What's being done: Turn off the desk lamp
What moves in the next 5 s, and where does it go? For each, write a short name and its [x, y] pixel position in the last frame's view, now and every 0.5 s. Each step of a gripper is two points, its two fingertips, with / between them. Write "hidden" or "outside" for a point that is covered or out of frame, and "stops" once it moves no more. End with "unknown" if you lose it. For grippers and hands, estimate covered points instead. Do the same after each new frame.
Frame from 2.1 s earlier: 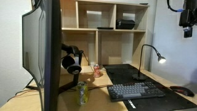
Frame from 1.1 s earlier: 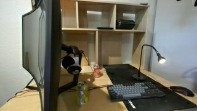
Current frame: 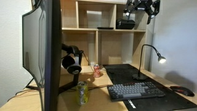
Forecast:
gripper: [147, 24]/[129, 22] [142, 29]/[125, 27] [129, 44]/[117, 42] [125, 47]/[116, 45] [118, 53]/[114, 50] [116, 61]/[113, 57] [111, 67]/[111, 63] [111, 67]/[111, 63] [111, 70]/[112, 66] [112, 72]/[113, 67] [111, 74]/[112, 69]

